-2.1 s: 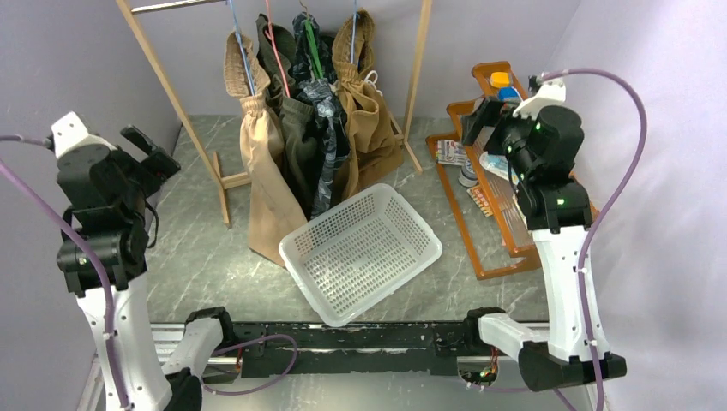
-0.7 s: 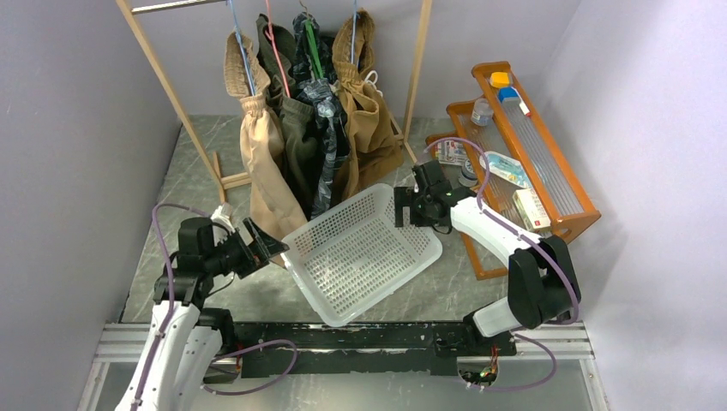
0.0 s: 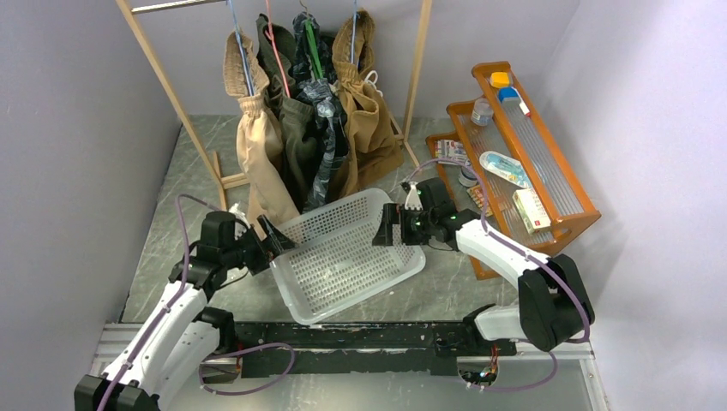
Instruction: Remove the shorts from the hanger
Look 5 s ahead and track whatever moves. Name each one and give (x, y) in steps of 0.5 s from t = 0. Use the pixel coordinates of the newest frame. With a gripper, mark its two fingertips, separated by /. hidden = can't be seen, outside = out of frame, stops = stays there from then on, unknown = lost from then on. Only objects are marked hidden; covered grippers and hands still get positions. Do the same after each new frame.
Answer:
white plastic basket: (345, 257) (324, 259) (302, 262) (278, 264) (246, 259) (221, 256) (196, 252) stops
robot's left gripper: (280, 260)/(298, 245) (248, 246)/(272, 225) (228, 245)/(254, 222) (223, 236)/(250, 215) (216, 246)/(243, 224) (223, 248)/(250, 226) (214, 250)/(241, 227) (213, 239)/(241, 219) (215, 234)/(246, 218) stops
robot's right gripper: (372, 243)/(397, 243) (355, 279)/(379, 275) (362, 260)/(389, 259) (309, 275)/(333, 279) (263, 279)/(288, 278) (278, 274)/(301, 273) (243, 274)/(263, 274) (313, 239)/(342, 234) (392, 171)/(427, 176) (363, 95)/(393, 96) (340, 80)/(366, 79)

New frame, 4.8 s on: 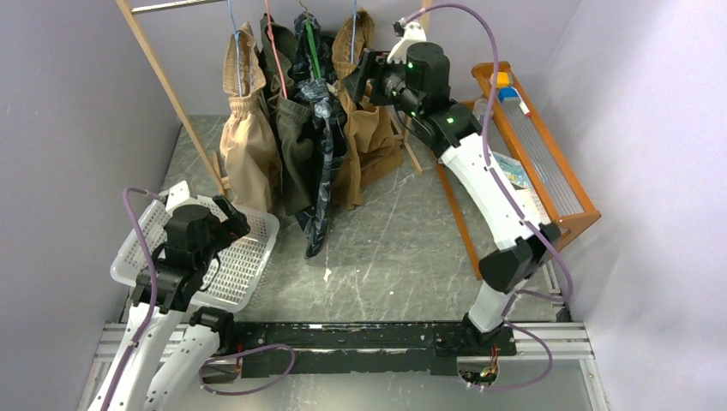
brown shorts with white drawstring: (366, 116) (366, 116) (368, 118) (365, 114) (364, 109) (375, 123) (382, 157) (382, 202) (381, 225) (383, 227) (389, 235)
light blue wire hanger: (353, 48) (354, 48) (360, 48) (363, 43) (365, 41) (379, 49) (394, 87) (397, 159) (386, 206) (376, 210) (382, 208)
robot's left gripper: (213, 232)/(244, 216) (214, 232)/(245, 216) (215, 232)/(246, 216) (215, 232)/(246, 216) (215, 232)/(246, 216) (214, 232)/(245, 216) (210, 229)/(241, 213) (228, 226)/(257, 215) (276, 233)/(297, 229) (325, 246)/(344, 250) (358, 236)/(379, 243)
robot's right gripper: (343, 81)/(370, 80) (343, 77)/(362, 75) (360, 69)/(361, 68) (365, 70)/(366, 69) (365, 67)/(366, 67) (380, 69)/(381, 69) (398, 121)/(399, 121) (405, 203)/(406, 203) (386, 251)/(387, 251) (382, 252)/(383, 252) (398, 245)/(398, 245)

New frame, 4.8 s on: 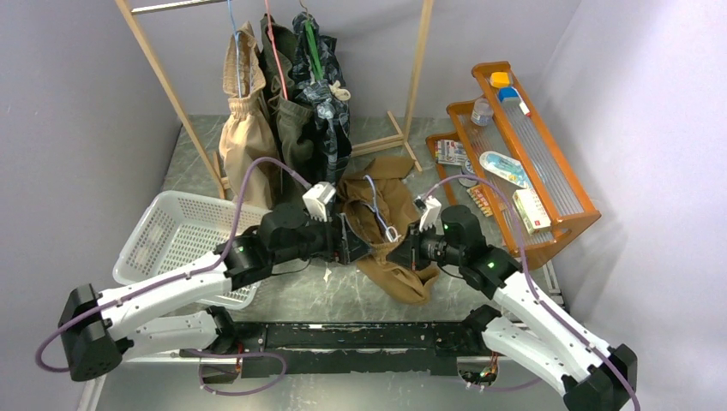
brown shorts with white drawstring: (386, 230) (394, 245) (391, 261) (388, 262) (386, 262) (385, 262) (382, 260) (378, 256) (375, 257) (370, 256) (364, 256)
light blue wire hanger: (377, 213) (392, 197) (365, 238) (358, 242) (354, 245) (351, 247) (345, 248) (338, 242) (334, 243) (328, 243) (320, 240)
robot's left gripper: (353, 242)/(372, 248) (350, 208)/(375, 220) (355, 211)/(377, 225) (351, 226)/(367, 233) (350, 224)/(362, 229) (348, 223)/(357, 226) (345, 227)/(346, 227) (339, 219)/(340, 219) (332, 220)/(333, 220) (323, 218)/(324, 218) (303, 217)/(304, 217)
robot's right gripper: (388, 256)/(389, 256) (406, 241)/(406, 241) (391, 273)/(391, 272) (383, 270)/(384, 270) (383, 272)/(383, 271) (383, 275)/(383, 274) (382, 262)/(393, 252) (384, 249)/(396, 240) (376, 256)/(381, 253) (388, 243)/(389, 242) (394, 246)/(395, 245)

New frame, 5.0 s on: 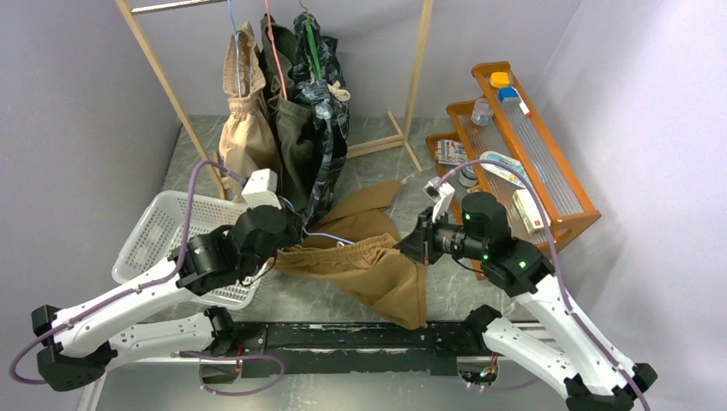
light blue wire hanger: (319, 240) (319, 236) (319, 233) (320, 231) (323, 231) (324, 234) (323, 239) (329, 241) (332, 236) (335, 238) (348, 246)
robot's left gripper: (300, 216)/(301, 216) (288, 211)/(289, 211) (288, 203)/(289, 203) (302, 201)/(304, 201) (297, 192)/(298, 192) (301, 198)/(302, 198) (304, 203)/(304, 203) (309, 204)/(310, 204) (315, 200)/(316, 199) (314, 198)/(316, 197) (302, 218)/(328, 215)
robot's right gripper: (395, 247)/(396, 246) (403, 263)/(403, 262) (392, 280)/(392, 279) (387, 255)/(387, 254) (392, 281)/(392, 279) (389, 249)/(390, 248) (378, 219)/(384, 217) (381, 233)/(394, 217) (366, 259)/(374, 239) (363, 255)/(363, 254) (391, 249)/(391, 249)

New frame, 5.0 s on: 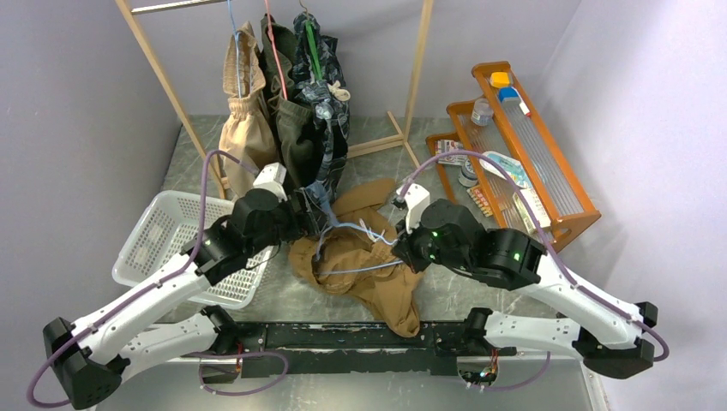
light blue wire hanger: (349, 245) (388, 220) (404, 192) (409, 145) (392, 94) (378, 68) (370, 53) (367, 49) (364, 51) (356, 42) (361, 48)
robot's left gripper: (302, 218)/(328, 215) (296, 219)/(323, 215) (292, 226)/(320, 222) (292, 225)/(320, 221) (292, 231)/(320, 226) (291, 230)/(319, 225) (290, 230)/(318, 225) (289, 232)/(316, 226) (286, 233)/(312, 227) (284, 235)/(311, 230) (287, 244)/(314, 237)
robot's right gripper: (394, 249)/(394, 249) (432, 226)/(432, 225) (435, 205)/(436, 205) (444, 168)/(444, 168) (413, 128)/(413, 128) (403, 84)/(403, 84) (388, 83)/(388, 83) (384, 73)/(384, 73) (379, 88)/(379, 88) (383, 101)/(396, 99) (398, 147)/(430, 143)

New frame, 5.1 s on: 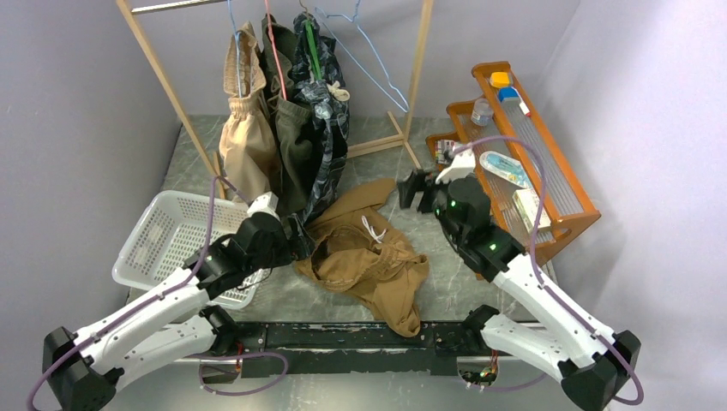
light blue wire hanger: (363, 51) (349, 57) stops
robot's left gripper: (288, 250)/(315, 244) (302, 271)/(328, 264) (316, 300)/(340, 293) (351, 293)/(371, 281) (356, 284)/(373, 270) (358, 276)/(359, 275) (356, 277)/(357, 277) (347, 282)/(359, 274) (353, 281)/(371, 267) (365, 275)/(369, 272) (356, 264)/(358, 264)
robot's right gripper: (399, 181)/(429, 179) (379, 249)/(403, 244) (383, 273)/(384, 272) (380, 292)/(381, 292) (369, 310)/(370, 310) (370, 292)/(378, 285) (394, 234)/(419, 234) (401, 257)/(418, 258) (385, 283)/(393, 283) (371, 286)/(377, 285) (388, 245)/(400, 246)

